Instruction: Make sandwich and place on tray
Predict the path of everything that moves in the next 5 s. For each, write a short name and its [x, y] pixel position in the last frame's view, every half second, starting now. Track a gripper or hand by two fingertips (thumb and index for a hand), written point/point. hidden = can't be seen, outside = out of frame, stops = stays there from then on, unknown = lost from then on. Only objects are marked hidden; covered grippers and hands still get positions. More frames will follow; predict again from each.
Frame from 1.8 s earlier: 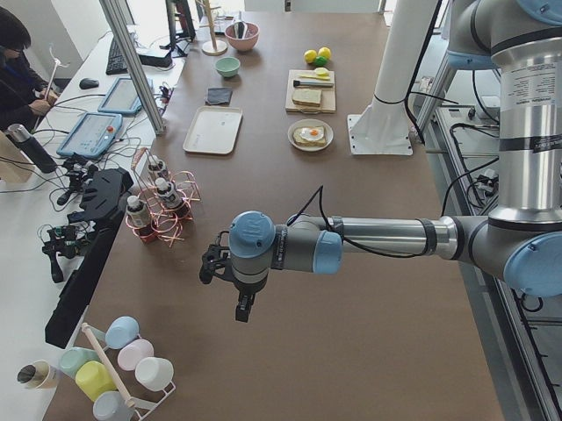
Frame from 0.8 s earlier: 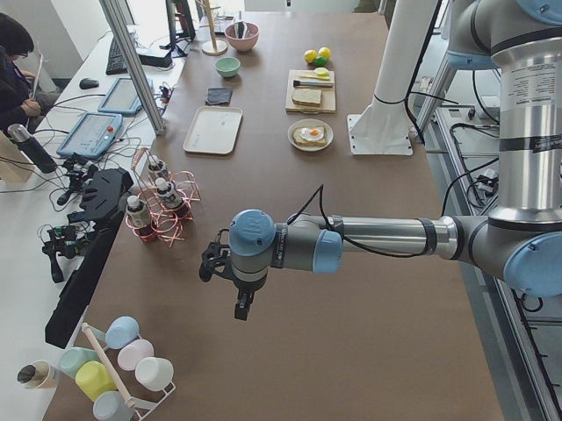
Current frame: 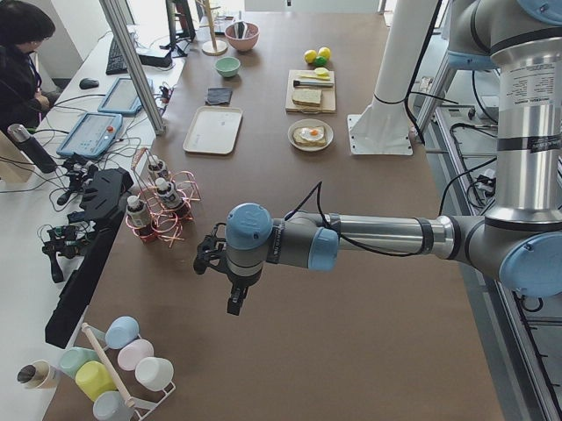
white reacher stick: [38, 77] [45, 83] [51, 88] [53, 88] [55, 88] [55, 89] [55, 91] stops
robot's left gripper: [237, 307]/[247, 275] [233, 307]/[246, 275] [221, 275]/[238, 247] [229, 235]/[244, 210] [245, 209]/[255, 184] [260, 185]/[266, 162] [268, 173]/[273, 152] stops
robot's right gripper: [291, 10]/[289, 3] [290, 10]/[289, 2] [288, 10]/[286, 2] [285, 15]/[283, 8] [281, 32]/[280, 25] [285, 56]/[285, 49] [288, 75]/[289, 69] [296, 88]/[298, 81] [303, 91]/[305, 85] [305, 92]/[307, 86] [309, 93]/[310, 88]

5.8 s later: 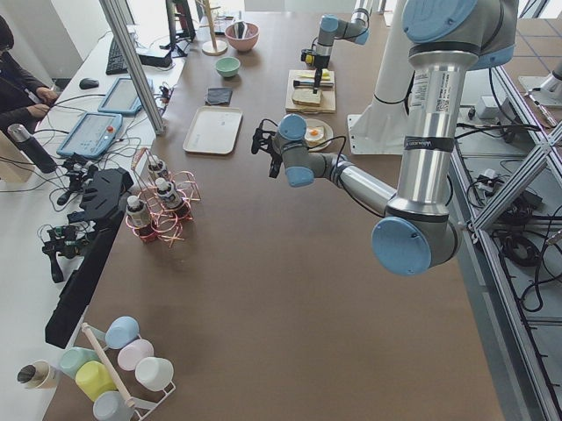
plain bread slice: [306, 97] [306, 97] [306, 97] [305, 96] [303, 95] [301, 93] [301, 92] [304, 101] [311, 115] [313, 123] [311, 127]
robot's right gripper: [315, 97]/[316, 92] [316, 98]/[316, 92] [316, 98]/[317, 94] [316, 99]/[317, 96] [315, 96]/[315, 95] [311, 89]/[311, 88] [311, 83]/[311, 83] [314, 94]/[314, 94] [323, 111]/[323, 111] [321, 120]/[321, 120] [319, 122]/[319, 122]

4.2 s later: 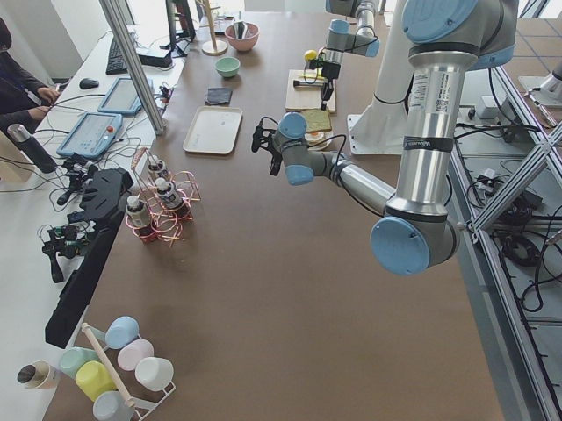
robot's left gripper: [271, 171]/[276, 150] [271, 172]/[276, 151] [271, 172]/[276, 151] [271, 172]/[276, 150] [271, 172]/[276, 151] [271, 172]/[276, 151] [271, 170]/[276, 149] [274, 169]/[278, 148] [280, 168]/[285, 148] [283, 167]/[287, 147] [286, 169]/[290, 149]
robot's right gripper: [323, 113]/[323, 113] [320, 122]/[320, 121] [319, 122]/[318, 122] [320, 123]/[320, 123] [321, 124]/[320, 124] [322, 124]/[319, 122] [315, 114]/[311, 111] [290, 91]/[290, 85] [279, 56]/[279, 49] [285, 25]/[283, 17] [295, 11]/[292, 2]

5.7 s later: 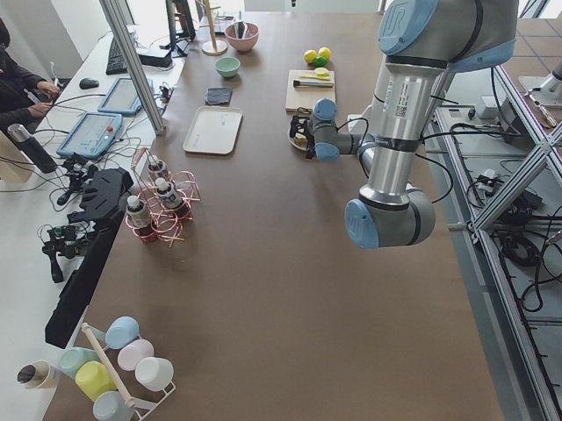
plain bread slice: [311, 130] [311, 130] [311, 130] [311, 130] [311, 130] [311, 129] [310, 128] [310, 127] [295, 125] [272, 122] [249, 121]
round white plate: [310, 135] [310, 135] [310, 135] [310, 135] [310, 135] [310, 134] [310, 134] [310, 133] [295, 130] [272, 127] [248, 125]
robot's left gripper: [306, 157]/[309, 139] [308, 153]/[311, 135] [305, 158]/[307, 142] [309, 158]/[311, 143] [311, 155]/[313, 146] [311, 156]/[312, 148] [311, 154]/[312, 149] [310, 151]/[310, 150] [298, 148]/[298, 148] [267, 144]/[267, 143] [241, 140]/[241, 140]

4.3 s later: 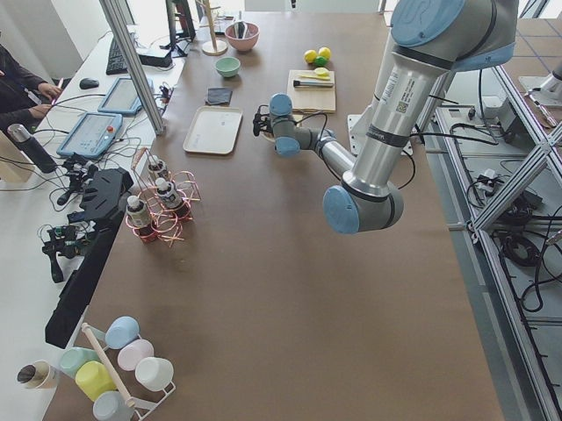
plain bread slice: [281, 123] [257, 121] [234, 120] [216, 119] [214, 121] stops
round white plate: [281, 128] [257, 126] [233, 124] [215, 124] [212, 126] stops
robot's left gripper: [279, 146]/[279, 145] [249, 142]/[249, 141] [230, 137]/[230, 136] [217, 137]/[217, 137] [211, 142]/[211, 141] [208, 143]/[208, 137] [210, 144]/[210, 126] [241, 156]/[244, 136] [236, 224]/[247, 203] [232, 293]/[249, 268] [248, 316]/[261, 286]

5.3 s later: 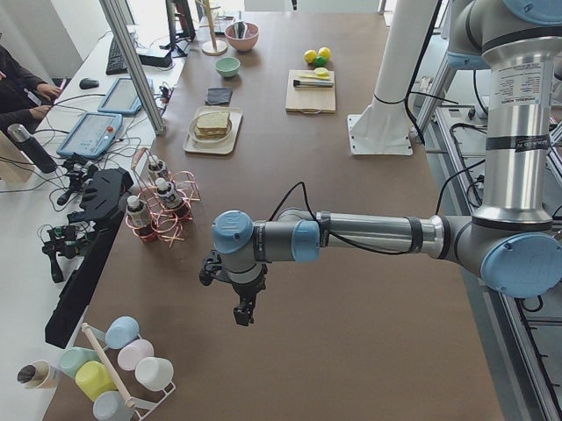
white reacher stick: [58, 90] [58, 90] [58, 90] [56, 91] [55, 91] [52, 92] [49, 95] [46, 98] stops
hand on the left: [47, 106]/[52, 108] [47, 106]/[52, 108] [47, 106]/[52, 108] outside outside outside outside [91, 88]/[100, 83] stops
hand on the right: [56, 87]/[61, 91] [56, 87]/[61, 91] [56, 87]/[61, 91] [56, 84]/[61, 89] [55, 82]/[61, 87] [54, 81]/[59, 86] [51, 82]/[56, 85] [48, 82]/[52, 85] outside outside outside
robot's left gripper: [250, 321]/[262, 290] [256, 329]/[266, 297] [259, 335]/[269, 303] [260, 335]/[269, 303] stops

